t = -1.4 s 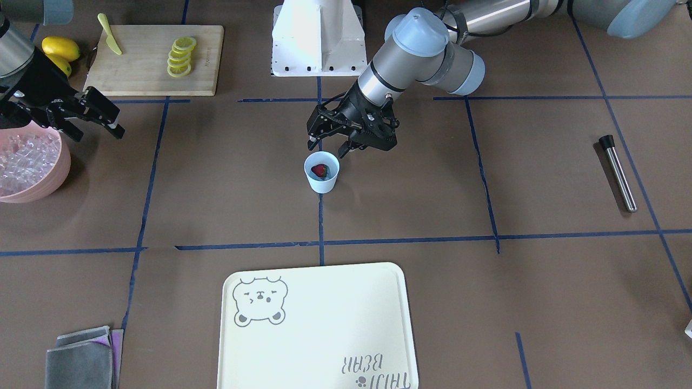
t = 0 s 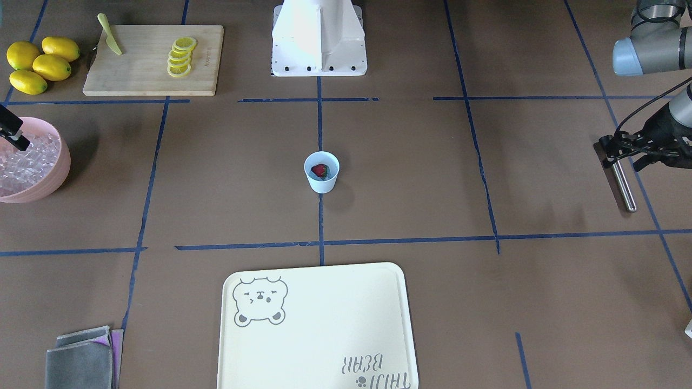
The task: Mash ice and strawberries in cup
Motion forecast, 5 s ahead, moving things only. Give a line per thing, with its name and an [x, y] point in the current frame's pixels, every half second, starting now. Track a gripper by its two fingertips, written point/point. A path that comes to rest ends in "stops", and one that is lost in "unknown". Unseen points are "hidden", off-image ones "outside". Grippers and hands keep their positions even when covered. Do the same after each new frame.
steel muddler with black tip: [617, 173] [617, 173] [617, 173] [617, 173] [596, 170] [573, 167] [529, 162] [448, 154] [368, 146] [309, 140] [308, 139]
robot's left gripper: [633, 169]/[605, 166] [653, 174]/[623, 176] [651, 185]/[624, 188] [634, 189]/[608, 191] [628, 189]/[612, 190] [612, 189]/[602, 190] [509, 179]/[499, 177] [357, 156]/[346, 151] [316, 152]/[304, 143] [307, 145]/[294, 137] [307, 142]/[293, 133]

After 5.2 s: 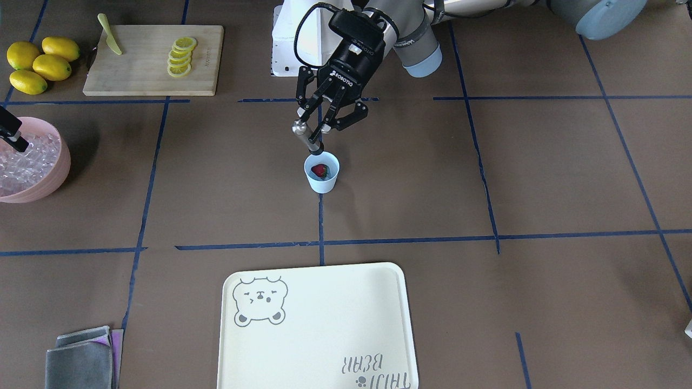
steel muddler with black tip: [308, 138] [313, 148] [316, 155] [315, 158] [315, 161] [314, 161] [301, 143] [333, 145] [412, 172] [492, 199] [555, 180]
robot's left gripper: [308, 144]/[295, 136] [311, 151]/[299, 143] [316, 161]/[304, 153] [316, 166]/[304, 159] [315, 167]/[303, 160] [315, 167]/[303, 160] [298, 151]/[286, 143] [295, 126]/[281, 119] [364, 168]/[351, 163] [498, 213]/[484, 208] [587, 208]/[573, 207]

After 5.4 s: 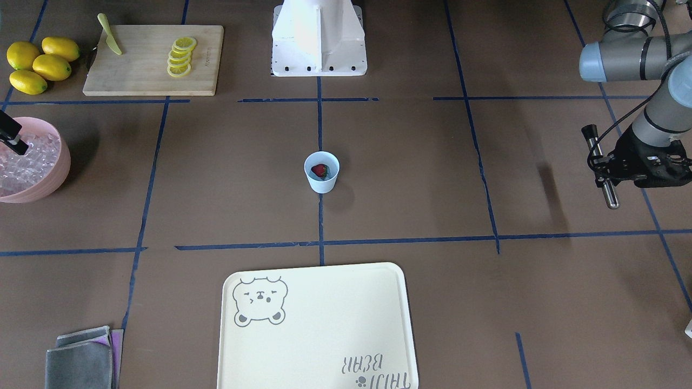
steel muddler with black tip: [600, 166] [607, 168] [615, 170] stops
robot's left gripper: [611, 185]/[599, 186] [617, 181]/[607, 182] [623, 187]/[612, 187] [629, 186]/[618, 186] [630, 184]/[619, 184] [630, 184]/[619, 184] [639, 182]/[612, 184] [656, 180]/[618, 182] outside/[657, 149] outside/[688, 133] outside/[691, 134]
robot's right gripper: [24, 151]/outside [24, 152]/outside [24, 151]/outside [24, 151]/outside [24, 150]/outside [24, 150]/outside [24, 150]/outside [23, 149]/outside outside outside outside

